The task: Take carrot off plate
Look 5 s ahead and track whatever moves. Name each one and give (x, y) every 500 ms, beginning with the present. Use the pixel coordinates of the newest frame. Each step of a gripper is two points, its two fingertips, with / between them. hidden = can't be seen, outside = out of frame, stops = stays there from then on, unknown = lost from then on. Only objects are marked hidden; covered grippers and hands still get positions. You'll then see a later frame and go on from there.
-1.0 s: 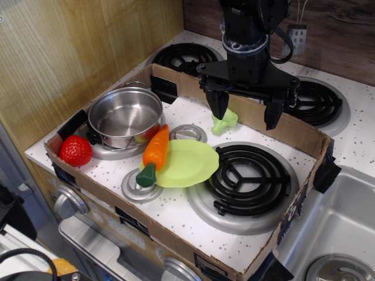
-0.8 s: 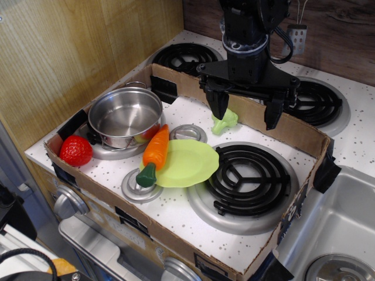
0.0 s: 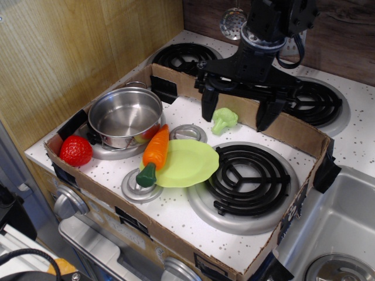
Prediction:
orange toy carrot: (155, 155) (155, 155) (155, 155) (155, 155) (155, 155) (155, 156) (156, 148) (172, 109) (217, 109) (271, 127) (290, 159)
black robot gripper: (207, 121)/(260, 131) (174, 126)/(225, 135) (145, 138)/(196, 146) (139, 143)/(189, 149) (131, 160)/(180, 163) (139, 169)/(174, 169) (140, 162)/(173, 162) (154, 123)/(190, 124) (197, 123)/(236, 125) (251, 142)/(291, 143) (271, 172)/(308, 170)

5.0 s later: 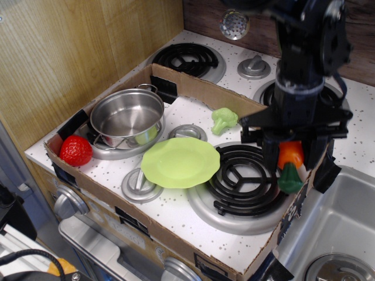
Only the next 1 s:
orange toy carrot: (290, 159) (273, 179) (257, 181)
black robot gripper: (271, 172)/(308, 170) (252, 187)/(294, 186) (234, 187)/(285, 187)

